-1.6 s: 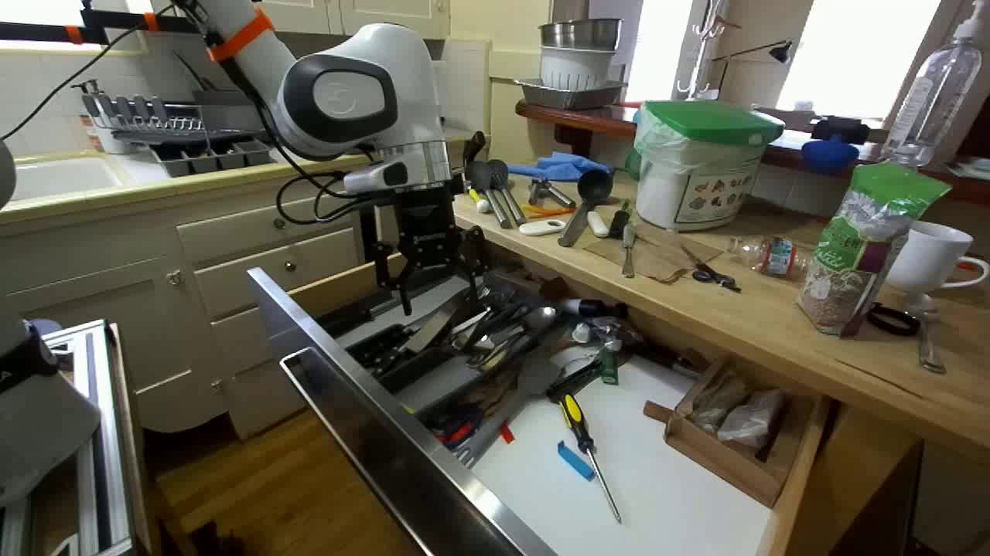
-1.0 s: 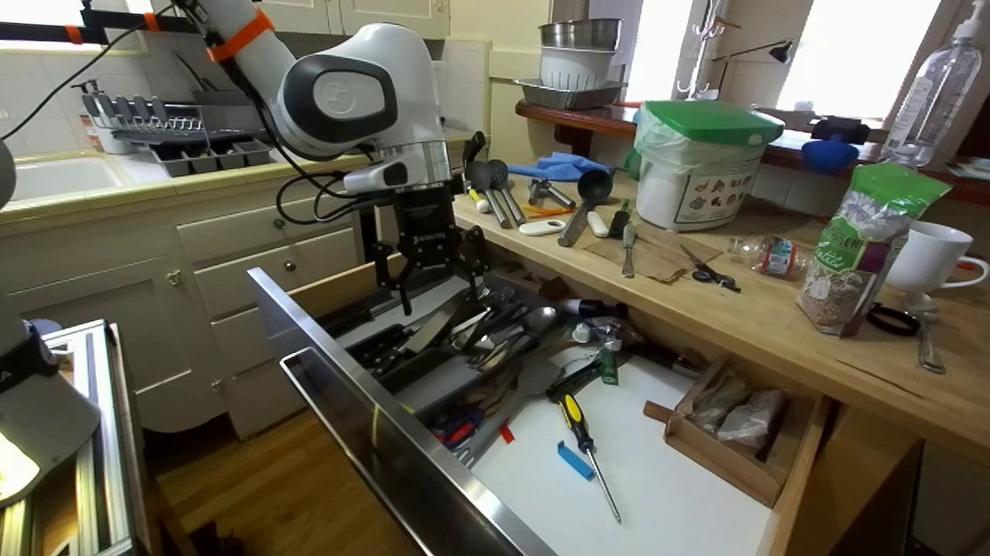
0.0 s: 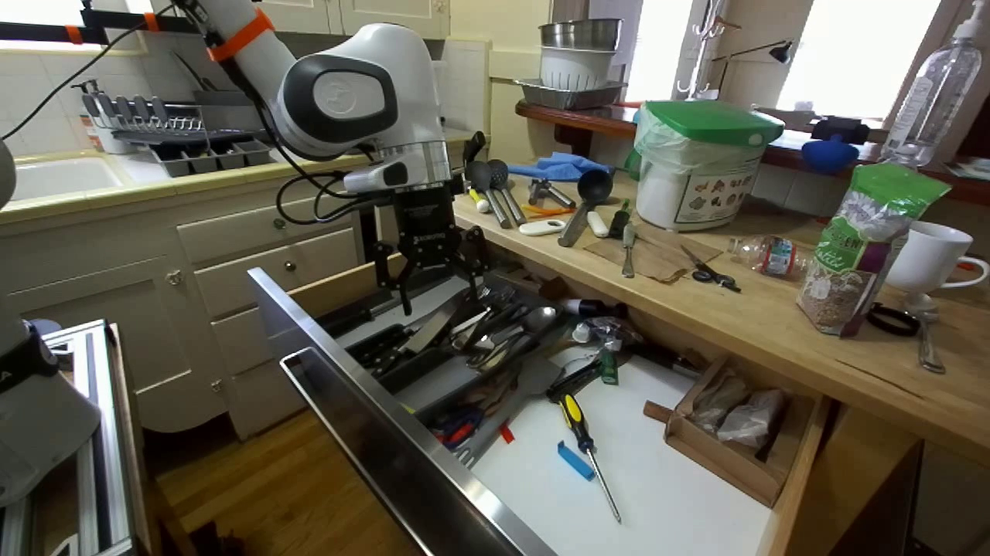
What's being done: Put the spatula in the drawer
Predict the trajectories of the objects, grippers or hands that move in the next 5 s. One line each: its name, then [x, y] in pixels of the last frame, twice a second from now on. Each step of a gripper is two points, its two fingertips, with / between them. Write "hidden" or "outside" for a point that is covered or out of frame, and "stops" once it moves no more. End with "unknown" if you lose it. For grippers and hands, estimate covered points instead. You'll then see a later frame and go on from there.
gripper: [411, 314]/[472, 304] [459, 269]/[509, 243] [482, 188]/[513, 158] [472, 150]/[485, 123] [464, 123]/[462, 105] [488, 136]/[464, 126] [498, 149]/[463, 143] [499, 144]/[463, 137] [503, 140]/[461, 138] [516, 151]/[472, 153] [518, 155]/[476, 158]

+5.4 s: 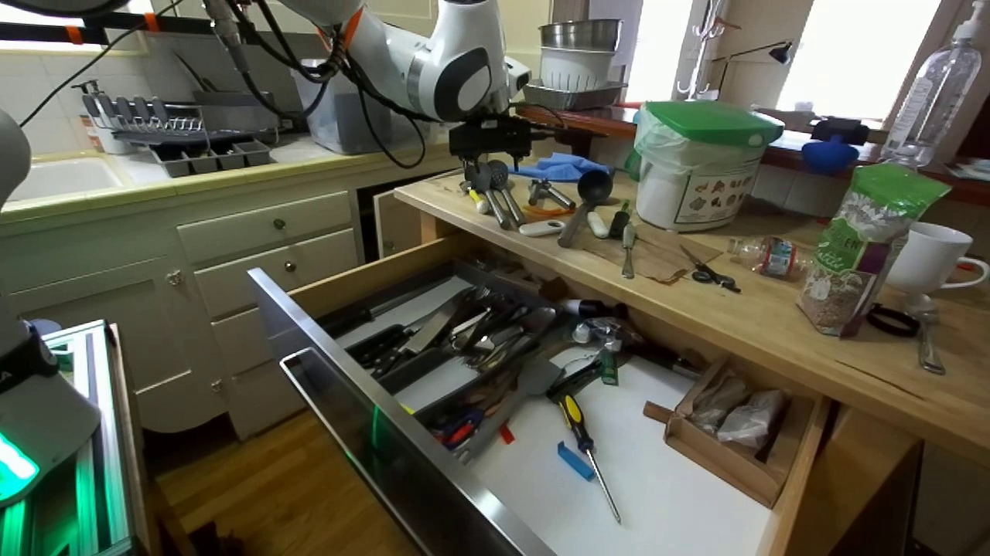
grey slotted spoon spatula: [504, 190] [504, 190] [504, 190] [504, 190] [504, 190] [505, 190] [506, 190] [508, 171] [503, 125] [474, 80] [424, 63]
gripper: [515, 168]/[480, 171] [512, 176]/[486, 178] [509, 181]/[490, 183] [510, 190]/[493, 193] [514, 191]/[500, 195] [516, 195]/[503, 199] [519, 200]/[504, 204] [516, 196]/[506, 199] [520, 131]/[510, 133] [468, 78]/[458, 78] [415, 50]/[406, 53]

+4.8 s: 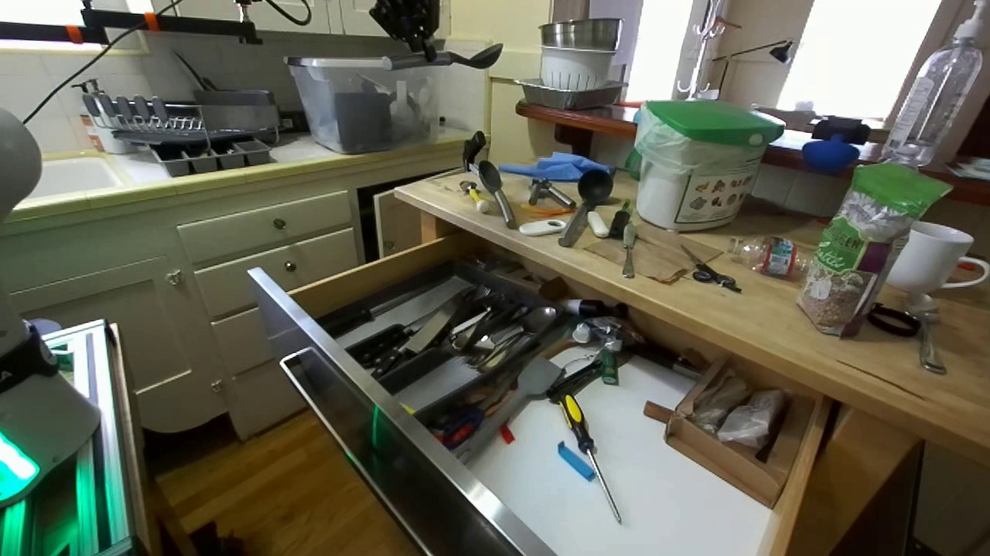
grey slotted spoon spatula: [449, 59] [390, 69] [368, 80] [330, 109] [304, 153] [314, 187] [340, 214] [346, 229] [346, 241] [367, 262] [378, 276]
gripper: [433, 60]/[423, 61] [357, 54]/[349, 61] [327, 64]/[320, 72] [309, 89]/[302, 93] [265, 143]/[259, 144] [287, 197]/[280, 196] [325, 212]/[318, 210] [321, 236]/[314, 232] [321, 240]/[314, 235] [348, 268]/[341, 263] [356, 288]/[349, 283]

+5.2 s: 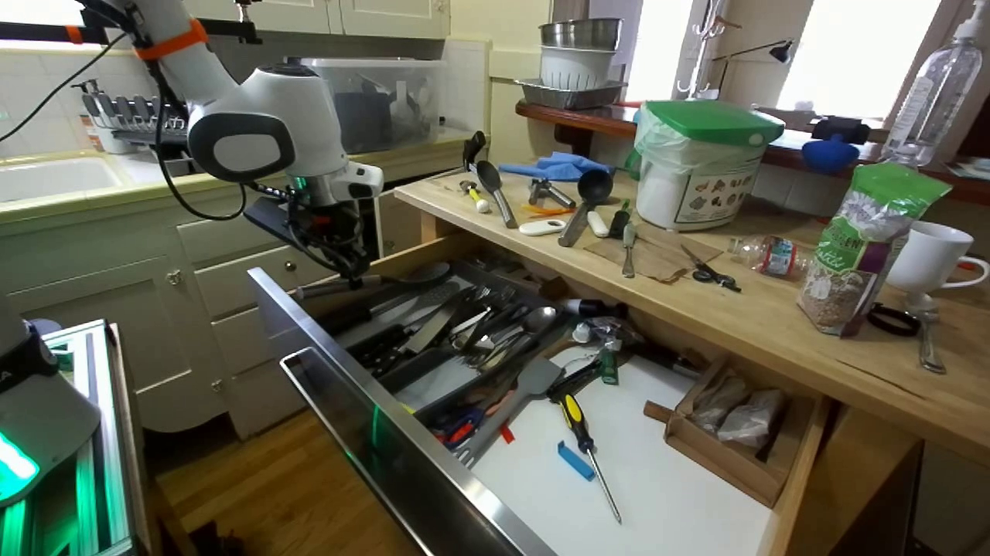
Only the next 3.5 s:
grey slotted spoon spatula: [381, 281] [386, 280] [398, 287] [400, 296] stops
gripper: [357, 289]/[349, 284] [366, 287]/[358, 283] [374, 294]/[367, 290] [377, 310]/[369, 305] [381, 315]/[373, 311] [382, 314]/[376, 309] [389, 299]/[372, 284] [374, 279]/[354, 255]

